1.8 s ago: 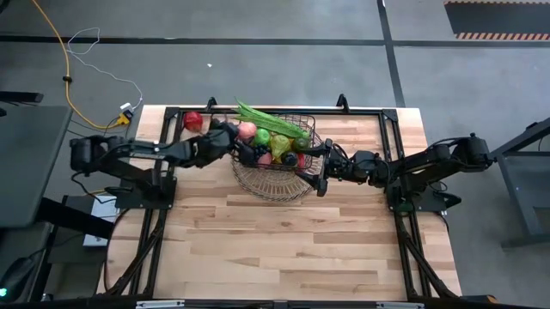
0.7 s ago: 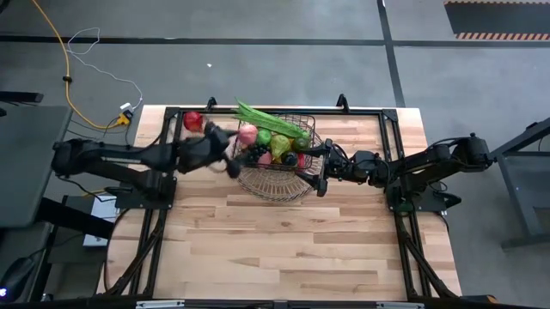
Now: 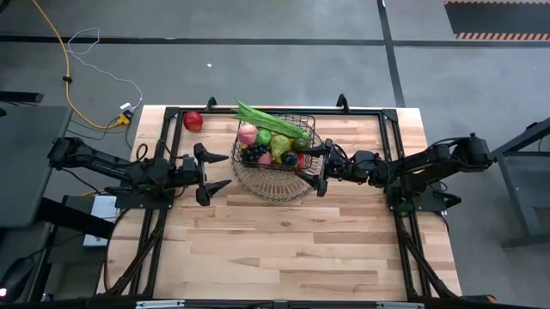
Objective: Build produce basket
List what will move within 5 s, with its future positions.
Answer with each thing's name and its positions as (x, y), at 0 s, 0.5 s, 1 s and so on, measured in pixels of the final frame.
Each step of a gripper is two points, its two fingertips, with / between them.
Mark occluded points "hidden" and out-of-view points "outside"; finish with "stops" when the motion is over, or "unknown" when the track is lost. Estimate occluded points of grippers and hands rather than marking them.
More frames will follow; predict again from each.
robot's left gripper: (229, 158)/(231, 180) (229, 158)/(231, 180) (229, 158)/(231, 180) (213, 129)/(228, 142) (188, 110)/(207, 114) (194, 115)/(214, 117) (187, 119)/(205, 114) (183, 121)/(199, 112) (183, 123)/(201, 118) (194, 121)/(212, 121) (200, 124)/(217, 130)

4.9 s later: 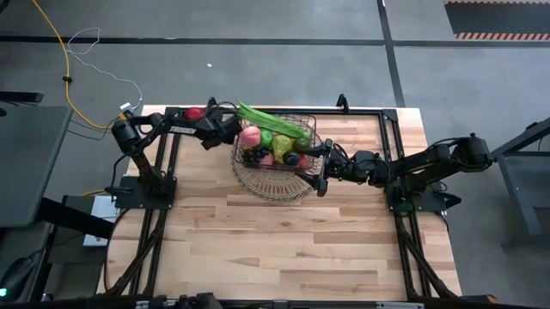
pink peach: (250, 136) (252, 138) (252, 138) (252, 138) (252, 138) (252, 138) (252, 138) (252, 138) (260, 142) (268, 146) (270, 148)
red apple: (194, 117) (195, 117) hidden hidden (194, 117) (195, 117) (195, 117) (199, 122) (205, 131) (207, 141) (206, 143)
black wire basket with produce: (276, 142) (279, 142) (279, 142) (279, 142) (279, 142) (279, 142) (279, 142) (279, 142) (286, 145) (294, 146) (297, 147)
long green leafy vegetable: (272, 122) (274, 123) (274, 123) (274, 123) (274, 123) (274, 123) (274, 123) (274, 123) (279, 126) (284, 129) (284, 130)
robot's left gripper: (200, 126)/(217, 131) (198, 112)/(215, 120) (200, 113)/(216, 122) (200, 107)/(217, 117) (191, 106)/(207, 115) (189, 100)/(196, 105) (189, 106)/(189, 106) (190, 112)/(190, 112) (201, 122)/(201, 122) (201, 132)/(201, 132) (191, 135)/(191, 135)

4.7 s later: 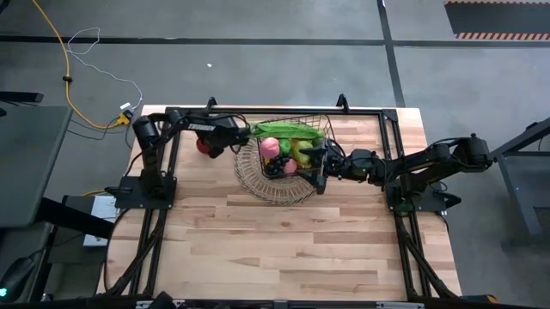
red apple: (206, 143) (205, 143) (208, 144) (208, 144) (207, 144) (207, 144) (207, 144) (206, 144) (206, 144) (206, 145) (219, 147)
robot's left gripper: (196, 131)/(196, 131) (191, 134)/(191, 134) (213, 142)/(213, 142) (208, 133)/(211, 144) (202, 133)/(207, 150) (204, 133)/(212, 148) (203, 132)/(213, 144) (203, 136)/(213, 149) (204, 136)/(212, 149) (203, 137)/(209, 147) (221, 123)/(225, 133)

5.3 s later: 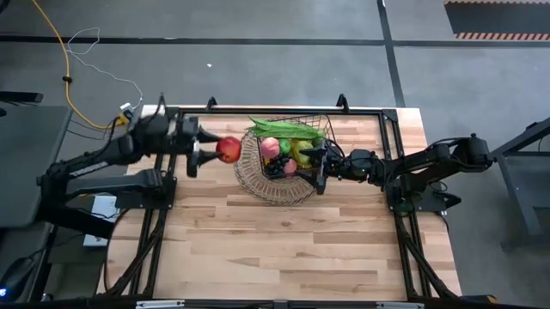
red apple: (229, 149) (234, 168) (234, 168) (235, 170) (241, 171) (246, 172) (251, 174) (260, 173) (286, 157) (312, 142) (317, 138)
robot's left gripper: (223, 140)/(224, 152) (229, 160)/(227, 172) (228, 161)/(228, 172) (229, 162)/(228, 174) (235, 163)/(234, 173) (244, 166)/(245, 176) (250, 168)/(251, 177) (250, 166)/(251, 177) (241, 160)/(243, 172) (230, 159)/(230, 173) (230, 158)/(232, 171)
robot's right gripper: (294, 170)/(298, 152) (294, 171)/(298, 151) (295, 176)/(297, 155) (294, 176)/(298, 154) (281, 180)/(285, 157) (257, 187)/(260, 165) (255, 188)/(258, 166) (255, 187)/(258, 167) (262, 178)/(267, 161) (303, 155)/(314, 140) (311, 146)/(321, 135)

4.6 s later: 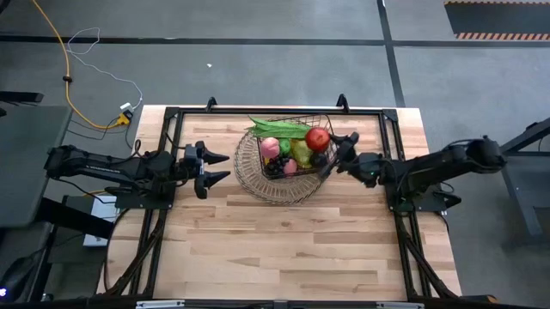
robot's left gripper: (229, 158)/(231, 172) (230, 158)/(232, 171) (230, 158)/(232, 171) (230, 158)/(232, 171) (230, 158)/(232, 171) (230, 158)/(232, 171) (230, 157)/(232, 171) (230, 157)/(232, 171) (230, 160)/(230, 175) (210, 163)/(209, 174) (212, 170)/(212, 170)
robot's right gripper: (310, 149)/(322, 136) (311, 144)/(322, 133) (312, 143)/(323, 132) (313, 141)/(326, 130) (315, 138)/(331, 126) (315, 140)/(331, 128) (308, 146)/(320, 132) (307, 175)/(308, 153) stops

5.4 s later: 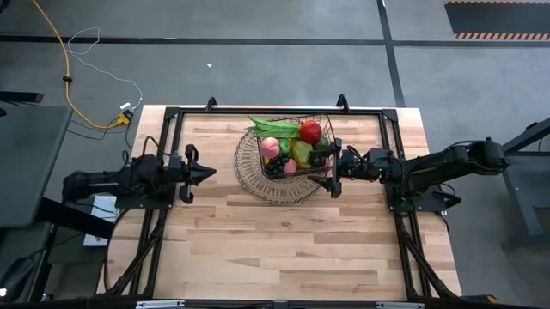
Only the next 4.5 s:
robot's left gripper: (216, 172)/(216, 172) (216, 171)/(216, 171) (216, 171)/(216, 171) (216, 171)/(216, 171) (216, 171)/(216, 171) (216, 171)/(216, 171) (216, 171)/(216, 171) (216, 171)/(216, 171) (216, 171)/(216, 171) (214, 187)/(214, 187)
robot's right gripper: (307, 175)/(308, 153) (306, 174)/(308, 153) (324, 157)/(324, 156) (344, 160)/(344, 160) (348, 163)/(348, 163) (345, 167)/(345, 167) stops

